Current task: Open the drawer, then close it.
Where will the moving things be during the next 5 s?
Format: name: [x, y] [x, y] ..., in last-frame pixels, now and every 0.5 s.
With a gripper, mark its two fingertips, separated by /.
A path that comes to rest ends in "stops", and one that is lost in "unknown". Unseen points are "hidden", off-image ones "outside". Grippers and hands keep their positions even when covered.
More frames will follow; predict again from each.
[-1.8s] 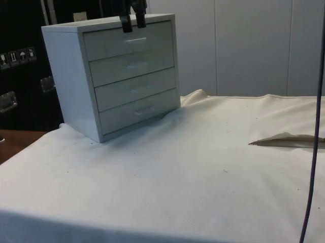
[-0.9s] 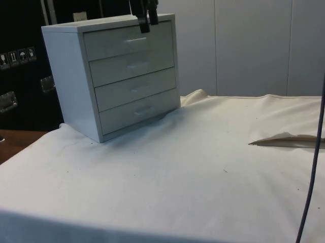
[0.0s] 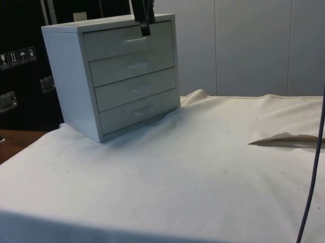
black robot gripper: [146, 35]/[151, 23] [148, 39]/[150, 24] [151, 43]/[148, 27] [159, 46]/[156, 29] [158, 52]/[154, 34] [158, 52]/[152, 34] [158, 53]/[150, 33] [162, 52]/[152, 33] [165, 52]/[154, 32] [164, 52]/[152, 32] [157, 53]/[146, 32]

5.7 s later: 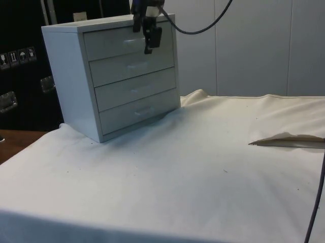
black robot gripper: [148, 53]/[136, 31] [143, 51]/[135, 35] [138, 49]/[135, 39] [136, 47]/[135, 41] [137, 47]/[136, 41] [139, 47]/[138, 41] [142, 46]/[141, 40] [143, 46]/[142, 40] [144, 46]/[142, 41] [144, 47]/[142, 42] [145, 49]/[143, 44]

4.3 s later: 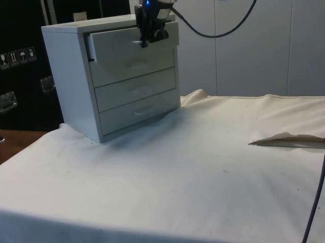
white drawer: [135, 41] [135, 42] [135, 43] [137, 44] [140, 46] [143, 45] [146, 47] [147, 49] [147, 50] [147, 52] [147, 54]
black robot gripper: [144, 47]/[142, 41] [145, 49]/[143, 43] [146, 50]/[144, 44] [151, 51]/[149, 46] [159, 53]/[157, 47] [167, 52]/[165, 46] [172, 54]/[170, 48] [173, 56]/[170, 49] [174, 57]/[170, 50] [181, 67]/[172, 55] [190, 79]/[174, 61]

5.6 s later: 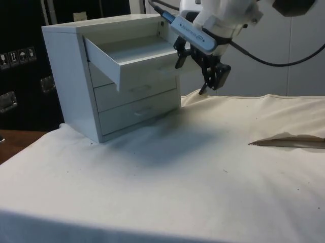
white drawer: [147, 57] [147, 57] [147, 57] [147, 57] [146, 57] [143, 52] [140, 45] [138, 42] [135, 41] [133, 41] [131, 40]
black robot gripper: [201, 93]/[177, 67] [195, 90]/[181, 74] [187, 82]/[184, 79] [180, 72]/[177, 69] [169, 65]/[166, 62] [159, 53]/[157, 51] [153, 42]/[150, 40] [148, 38]/[146, 36] [142, 37]/[140, 35] [139, 37]/[137, 35] [135, 37]/[133, 34]

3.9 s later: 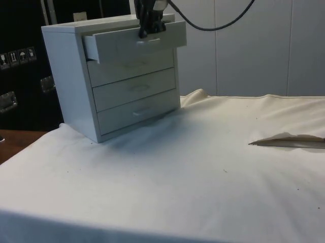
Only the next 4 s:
white drawer: [136, 42] [133, 41] [131, 40] stops
black robot gripper: [143, 37]/[141, 35] [139, 37]/[137, 35] [136, 37]/[134, 34] [133, 36]/[131, 34] [135, 36]/[133, 33] [137, 35]/[135, 32] [141, 34]/[139, 31] [149, 32]/[147, 29] [151, 33]/[148, 28]

